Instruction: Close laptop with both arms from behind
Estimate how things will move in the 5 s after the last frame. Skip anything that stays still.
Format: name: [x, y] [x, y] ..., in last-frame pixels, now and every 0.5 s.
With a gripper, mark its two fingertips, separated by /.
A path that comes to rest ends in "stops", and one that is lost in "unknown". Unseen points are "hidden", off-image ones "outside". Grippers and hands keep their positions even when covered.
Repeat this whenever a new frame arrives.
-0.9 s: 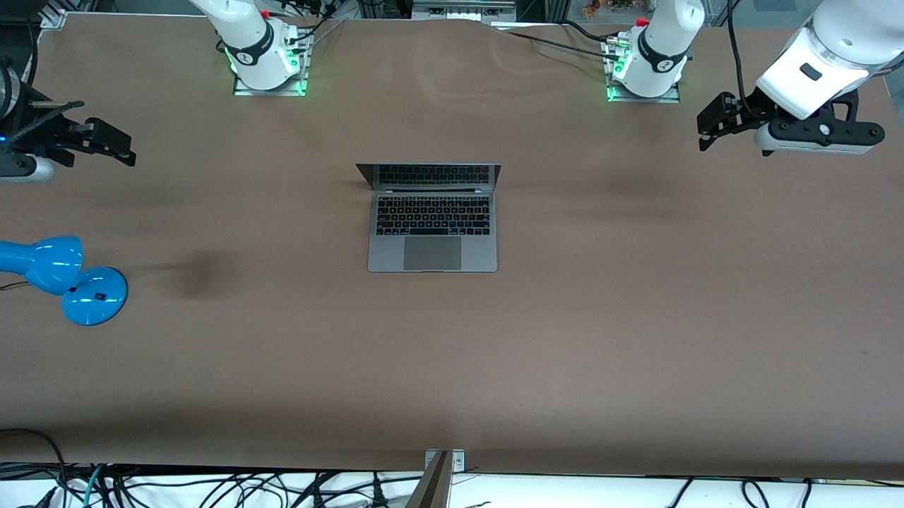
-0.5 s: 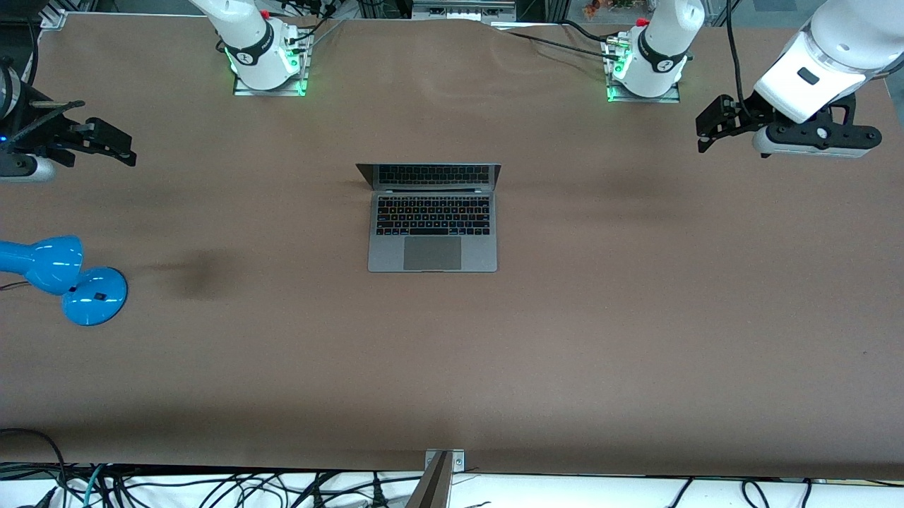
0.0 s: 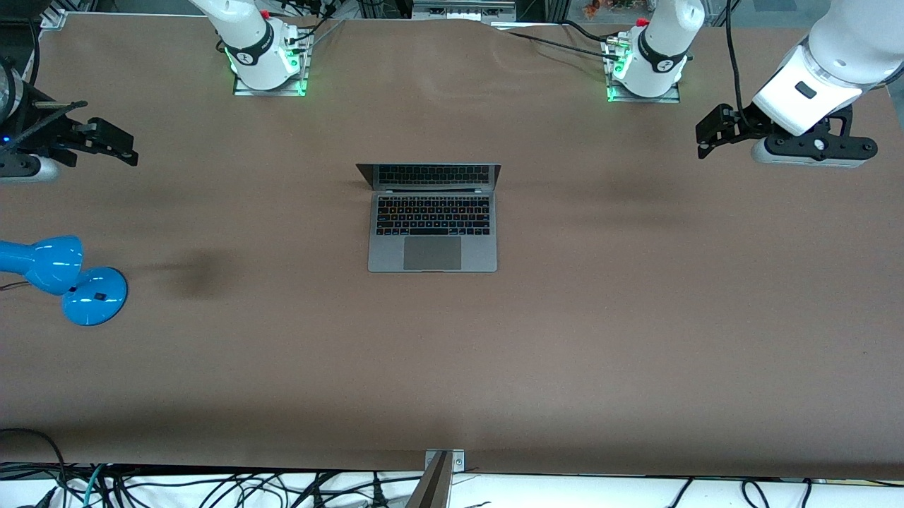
robot's left gripper: [701, 154]/[757, 157] [699, 156]/[755, 159] [668, 156]/[720, 160] [570, 138]/[620, 139] [521, 129]/[567, 128] [489, 125]/[514, 123] [486, 136]/[487, 136] [480, 147]/[480, 147] [478, 161]/[478, 161] [480, 176]/[480, 176] [482, 192]/[483, 192]
robot's right gripper: [78, 161]/[134, 160] [106, 163]/[160, 157] [197, 170]/[244, 155] [291, 168]/[332, 147] [349, 148]/[383, 143] [365, 128]/[366, 128] [365, 127]/[365, 127] [372, 146]/[372, 146] [371, 156]/[371, 156] [366, 172]/[366, 172] [370, 191]/[371, 191]

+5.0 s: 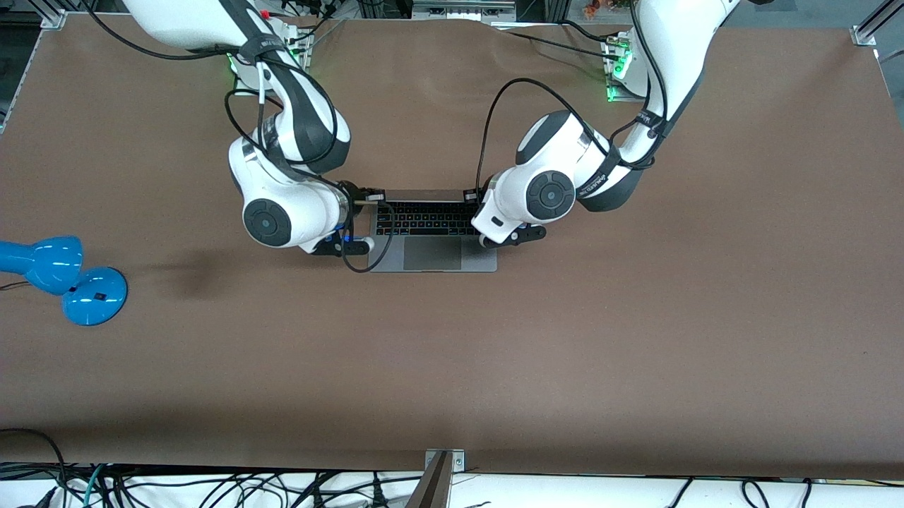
robot's left gripper: [482, 192]/[483, 192] [485, 207]/[486, 206] [484, 219]/[484, 219] [488, 234]/[488, 234] [488, 242]/[488, 242] [489, 247]/[490, 247] [488, 250]/[488, 250] [483, 255]/[493, 252] [488, 264]/[523, 255] [543, 254]/[586, 247] [616, 240]/[665, 233]
robot's right gripper: [371, 192]/[371, 192] [373, 217]/[373, 217] [376, 234]/[376, 234] [377, 244]/[377, 244] [376, 252]/[376, 252] [378, 258]/[378, 258] [380, 259]/[380, 259] [374, 264]/[386, 262] [329, 253]/[369, 245] [229, 199]/[279, 193] [154, 164]/[210, 163]

